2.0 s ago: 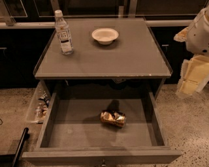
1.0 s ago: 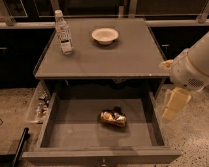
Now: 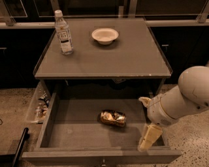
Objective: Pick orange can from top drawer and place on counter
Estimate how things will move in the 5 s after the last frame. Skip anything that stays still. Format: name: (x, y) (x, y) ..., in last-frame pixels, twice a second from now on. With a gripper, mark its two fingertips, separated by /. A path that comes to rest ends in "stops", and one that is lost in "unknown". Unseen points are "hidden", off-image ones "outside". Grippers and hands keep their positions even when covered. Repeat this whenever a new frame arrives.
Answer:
robot gripper: (139, 99)/(141, 150) (137, 97)/(138, 148) (132, 93)/(132, 141) (126, 92)/(123, 137) (120, 94)/(115, 136) (117, 96)/(112, 136) (117, 98)/(111, 136) (116, 101)/(110, 134) (112, 108)/(108, 126) (112, 109)/(108, 124) (114, 108)/(111, 124)

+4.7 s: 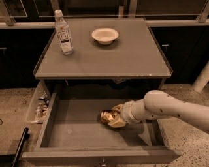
crushed orange can: (113, 117) (117, 116) (121, 112) (126, 102) (131, 88) (133, 78) (134, 72) (134, 63) (133, 56) (131, 49) (130, 48)
robot gripper: (112, 109)/(108, 124) (115, 107)/(112, 123) (119, 102)/(116, 119) (123, 92)/(121, 111) (128, 76)/(126, 97) (131, 66)/(128, 88) (132, 60)/(129, 81) (133, 52)/(130, 72) (132, 46)/(128, 63) (131, 39)/(126, 55) (130, 39)/(125, 53)

